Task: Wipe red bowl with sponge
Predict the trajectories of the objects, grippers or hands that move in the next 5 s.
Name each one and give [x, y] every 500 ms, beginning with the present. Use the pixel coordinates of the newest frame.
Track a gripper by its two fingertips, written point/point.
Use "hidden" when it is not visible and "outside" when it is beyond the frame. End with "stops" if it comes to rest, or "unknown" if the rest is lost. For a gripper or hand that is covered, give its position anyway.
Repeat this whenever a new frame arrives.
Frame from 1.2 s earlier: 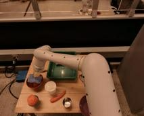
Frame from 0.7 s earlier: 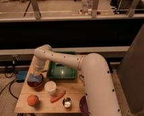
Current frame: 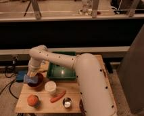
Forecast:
blue sponge: [31, 79] [32, 81] [35, 80] [32, 78] [31, 80] [31, 81] [33, 80] [33, 79] [33, 79] [34, 79] [36, 80]
robot's right gripper: [29, 77]/[29, 76] [31, 79]/[31, 78] [34, 77]/[33, 76] [31, 75]/[31, 75] [28, 77]/[28, 76] [31, 79]/[30, 79] [35, 78]/[34, 77] [31, 76]/[31, 75] [29, 78]/[29, 77] [33, 80]/[33, 79] [35, 77]/[34, 76]

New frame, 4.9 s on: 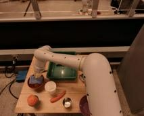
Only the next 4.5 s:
blue sponge: [36, 80] [34, 79] [31, 80] [33, 82] [36, 80] [34, 78] [32, 79] [33, 81] [35, 80] [34, 79]
robot's right gripper: [35, 78]/[35, 77] [32, 76]/[32, 75] [29, 78]/[29, 78] [31, 80]/[31, 79] [35, 78]/[34, 77] [32, 75]/[32, 74] [29, 77]/[29, 77] [31, 79]/[30, 79] [33, 78]/[33, 77] [32, 77]/[32, 76]

